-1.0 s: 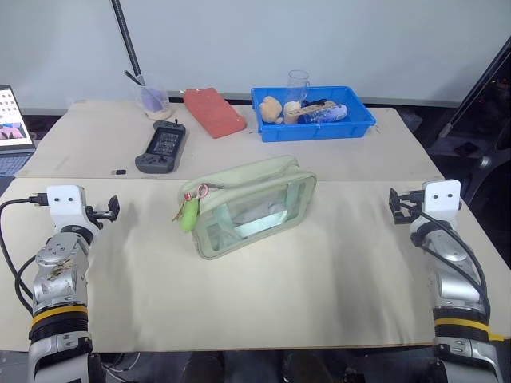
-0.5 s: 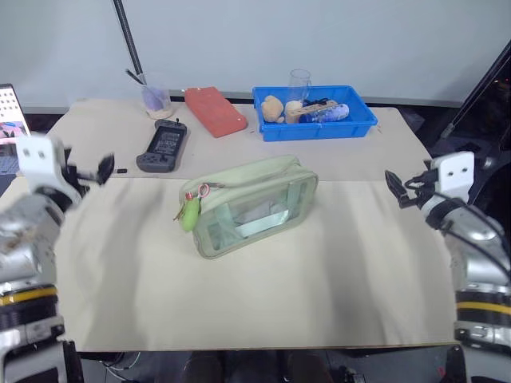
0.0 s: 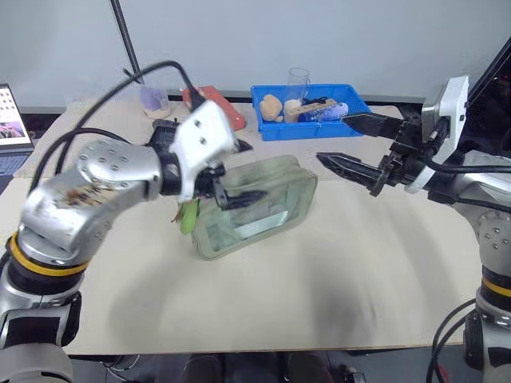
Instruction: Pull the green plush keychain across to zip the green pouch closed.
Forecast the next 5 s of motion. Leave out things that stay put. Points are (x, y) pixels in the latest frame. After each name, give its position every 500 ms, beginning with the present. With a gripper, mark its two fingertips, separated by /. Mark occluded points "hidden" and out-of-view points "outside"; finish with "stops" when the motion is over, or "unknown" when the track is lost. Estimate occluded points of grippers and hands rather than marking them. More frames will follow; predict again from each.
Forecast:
green zippered pouch: (248, 206) (255, 205) (252, 188) (254, 199) stops
green plush ring keychain: (189, 213) (195, 212) (179, 183) (180, 188) (178, 188) (184, 178) (186, 168) (207, 144) (232, 159) stops
left gripper: (267, 193)/(253, 148) (256, 199)/(249, 179) (245, 182)/(244, 174) (242, 198)/(246, 173) (267, 216)/(271, 160) (200, 201)/(184, 164) (189, 180)/(179, 165) (205, 152)/(202, 140) (227, 192)/(219, 161) (202, 201)/(191, 174) (199, 190)/(193, 184)
right gripper: (316, 156)/(341, 118) (299, 184)/(322, 143) (307, 189)/(327, 148) (302, 203)/(320, 164) (300, 201)/(307, 185) (300, 200)/(307, 192) (298, 198)/(304, 192) (297, 198)/(303, 191) (296, 197)/(303, 190) (297, 196)/(303, 189) (291, 190)/(298, 175)

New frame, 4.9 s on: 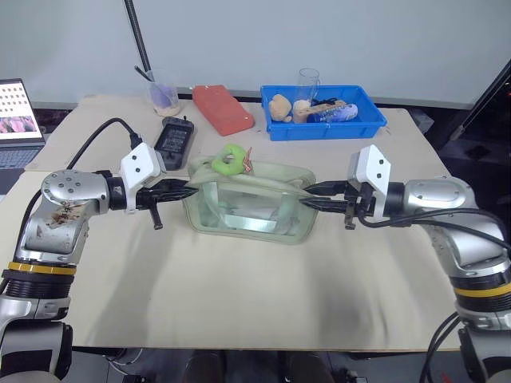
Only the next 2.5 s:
green plush ring keychain: (231, 160) (228, 162) (231, 165) (241, 155) (276, 164) (314, 200)
right gripper: (299, 200)/(303, 189) (260, 149)/(279, 117) (224, 165)/(242, 140) (242, 148)/(251, 140) (279, 160)/(285, 156) (315, 204)/(320, 199)

